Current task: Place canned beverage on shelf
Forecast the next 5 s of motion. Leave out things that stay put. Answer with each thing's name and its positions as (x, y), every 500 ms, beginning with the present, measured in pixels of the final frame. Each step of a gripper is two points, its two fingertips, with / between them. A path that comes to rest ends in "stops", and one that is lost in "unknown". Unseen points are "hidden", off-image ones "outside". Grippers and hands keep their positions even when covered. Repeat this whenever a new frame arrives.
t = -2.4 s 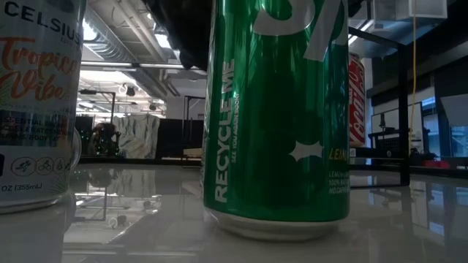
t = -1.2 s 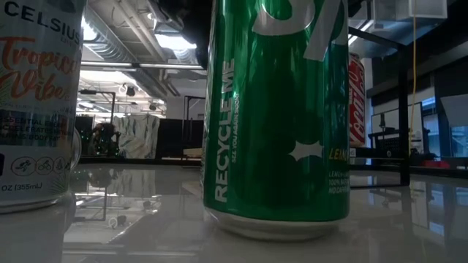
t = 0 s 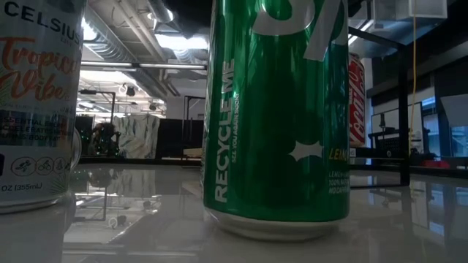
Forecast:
robot's left gripper: (237, 34)/(237, 33) outside outside (138, 42)/(133, 13) (127, 52)/(120, 23) (120, 51)/(111, 22) (115, 50)/(103, 20) (118, 53)/(109, 19) (102, 55)/(82, 13) (57, 80)/(30, 47) (31, 116)/outside

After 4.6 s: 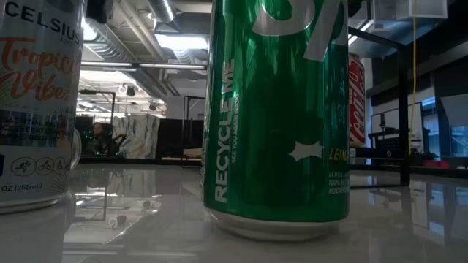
green Sprite can: (45, 149) (45, 149) (45, 149) (47, 149) (49, 150) (50, 150) (52, 150) (61, 120) (67, 98) hidden hidden
robot's left gripper: (52, 87)/(22, 58) (32, 123)/outside (33, 142)/outside (31, 159)/outside (50, 162)/(22, 156) (56, 160)/(32, 157) (55, 160)/(37, 157) (60, 142)/(51, 132) (58, 112)/(71, 88) (26, 73)/(72, 62) (7, 75)/(65, 78)
robot's right gripper: (306, 20)/(296, 43) (305, 20)/(296, 43) (305, 20)/(296, 43) (305, 20)/(296, 43) (305, 20)/(296, 43) (305, 20)/(296, 43) (305, 20)/(296, 43) (300, 14)/(292, 38) (295, 8)/(288, 33) stops

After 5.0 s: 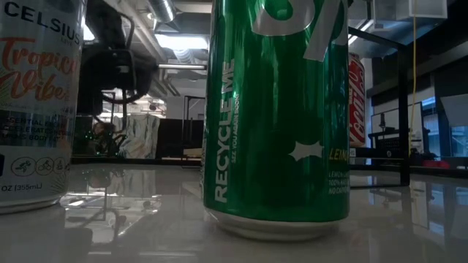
robot's left gripper: (7, 75)/(65, 78) outside/(58, 113) outside/(46, 129) outside/(44, 140) outside/(43, 141) outside/(43, 144) outside/(44, 143) outside/(53, 148) (19, 152)/(83, 137) (71, 152)/(121, 134) (118, 123)/(153, 100)
robot's right gripper: (295, 9)/(288, 33) (295, 9)/(288, 33) (295, 9)/(287, 34) (293, 22)/(286, 44) stops

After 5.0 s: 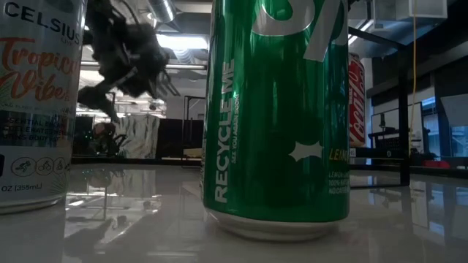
robot's left gripper: (118, 123)/(153, 100) (126, 98)/(154, 74) (126, 85)/(147, 60) (135, 66)/(153, 40) (144, 52)/(159, 10) (154, 32)/outside outside (62, 13)/outside (3, 38)/(55, 40) (24, 75)/(73, 78) (29, 92)/(73, 95)

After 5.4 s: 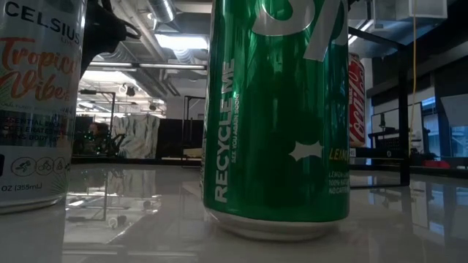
green Sprite can: hidden (58, 128) (87, 129) (110, 130) (116, 130) (122, 130) stops
robot's left gripper: (30, 92)/(69, 95) (46, 95)/(67, 94) (95, 100)/(94, 97) (127, 103)/(113, 100) (137, 102)/(115, 100) (137, 102)/(116, 100) (142, 101)/(119, 98) (144, 101)/(119, 97) (161, 74)/(146, 63) (144, 58)/(158, 42) (112, 61)/(138, 47)

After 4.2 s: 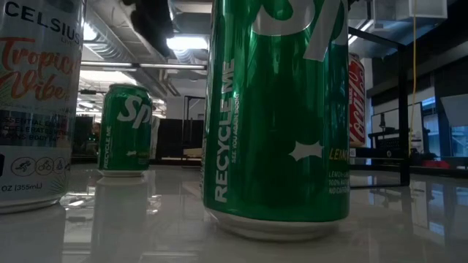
green Sprite can: (125, 130) (125, 130) (125, 130) (125, 130) (125, 130) (123, 130) (121, 130) (118, 130) (124, 130) (141, 131) (161, 132)
robot's left gripper: (169, 58)/(171, 42) (121, 60)/(141, 45) (114, 63)/(136, 49) (116, 63)/(137, 48) (123, 68)/(147, 58) (124, 90)/(149, 91) (118, 103)/(144, 105) (110, 111)/(133, 116) (118, 112)/(136, 115) (138, 114)/(138, 115) (174, 115)/(163, 115)

